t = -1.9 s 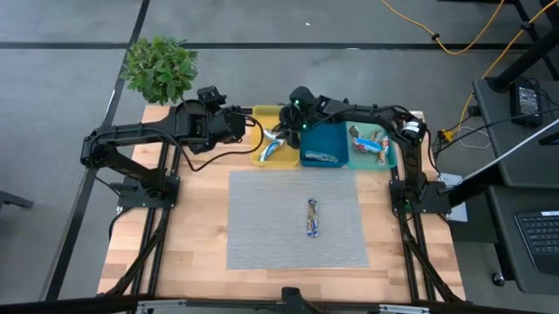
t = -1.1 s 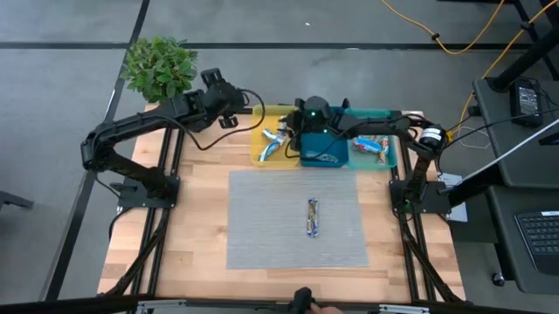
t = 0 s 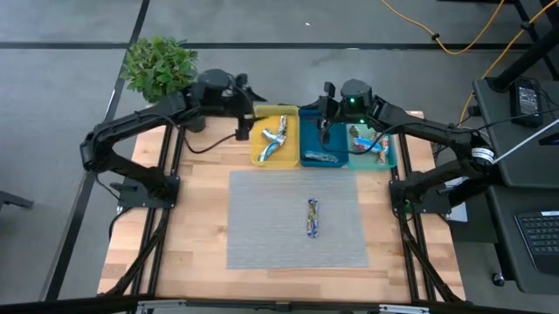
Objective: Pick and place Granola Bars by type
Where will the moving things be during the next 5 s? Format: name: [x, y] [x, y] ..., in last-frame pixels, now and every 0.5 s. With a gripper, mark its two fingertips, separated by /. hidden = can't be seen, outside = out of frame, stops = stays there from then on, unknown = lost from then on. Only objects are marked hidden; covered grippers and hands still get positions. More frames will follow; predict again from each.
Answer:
blue-wrapped granola bar: [313, 217] [313, 217] [313, 217] [313, 217] [313, 217] [314, 217] [316, 209] [327, 181] [330, 151] [332, 120] [327, 123]
robot's left gripper: [267, 101]/[268, 115] [295, 142]/[290, 154] [289, 129]/[285, 142] [273, 99]/[272, 113] [270, 95]/[269, 109] stops
robot's right gripper: [301, 118]/[302, 109] [317, 118]/[319, 109] [326, 181]/[325, 174] [316, 204]/[321, 199] [305, 216]/[318, 212] [309, 217]/[318, 215] [316, 208]/[316, 208] [326, 178]/[327, 177] [329, 143]/[329, 143] [329, 115]/[330, 115] [327, 123]/[328, 122]

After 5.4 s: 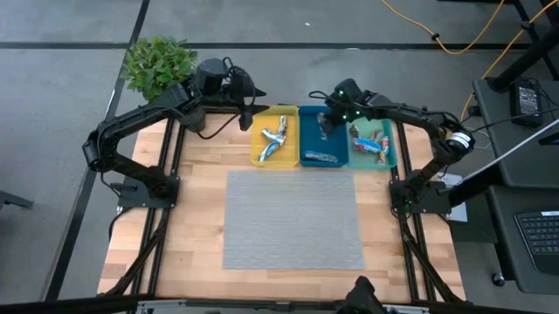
robot's left gripper: [266, 95]/[269, 107] [265, 104]/[263, 117] [241, 145]/[235, 156] [230, 154]/[227, 163] [219, 158]/[218, 165] [223, 168]/[223, 172] stops
robot's right gripper: [323, 124]/[324, 122] [315, 124]/[319, 117] [338, 151]/[338, 151] [346, 150]/[346, 150] [346, 149]/[346, 149] [346, 149]/[346, 149] [344, 158]/[344, 158] [353, 170]/[353, 170] [360, 177]/[360, 177] [352, 186]/[352, 186] [351, 184]/[351, 183]

